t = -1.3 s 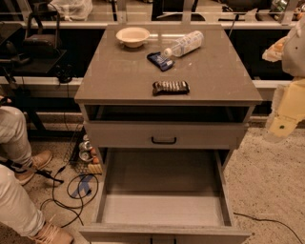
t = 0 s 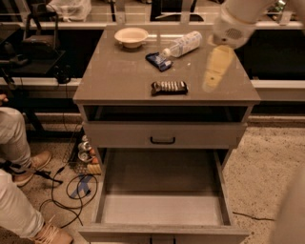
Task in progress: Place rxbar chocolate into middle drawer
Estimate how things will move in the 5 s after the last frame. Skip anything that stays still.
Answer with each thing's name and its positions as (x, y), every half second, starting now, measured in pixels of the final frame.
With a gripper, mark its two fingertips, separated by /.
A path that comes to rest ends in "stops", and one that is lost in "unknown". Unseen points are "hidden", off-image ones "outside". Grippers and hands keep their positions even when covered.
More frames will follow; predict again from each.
black chocolate rxbar: (171, 88) (171, 88) (171, 88) (171, 88) (171, 87) (173, 85) (179, 81) (193, 81) (204, 99) (205, 113) (209, 134)
robot gripper with yellow fingers: (208, 91)/(210, 44) (192, 89)/(193, 55) (180, 91)/(181, 64) (172, 93)/(174, 70) (165, 95)/(168, 80) (166, 90)/(169, 79) (172, 85)/(174, 75) (185, 84)/(189, 75) (194, 100)/(199, 91) (195, 114)/(200, 105) (199, 134)/(203, 126)

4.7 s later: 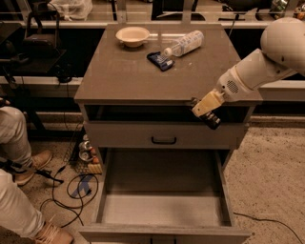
black chocolate rxbar: (205, 113) (208, 145) (206, 176) (183, 203) (168, 207) (158, 205) (153, 203) (146, 202) (142, 201) (142, 200) (145, 203)
robot gripper with yellow fingers: (195, 114)/(200, 105) (198, 144)/(202, 136) (195, 175)/(200, 167) (175, 201)/(179, 195) (160, 205)/(163, 199) (151, 204)/(154, 198) (146, 203)/(149, 197) (139, 201)/(142, 195) (134, 200)/(138, 194) (134, 199)/(137, 193) (135, 197)/(140, 190)

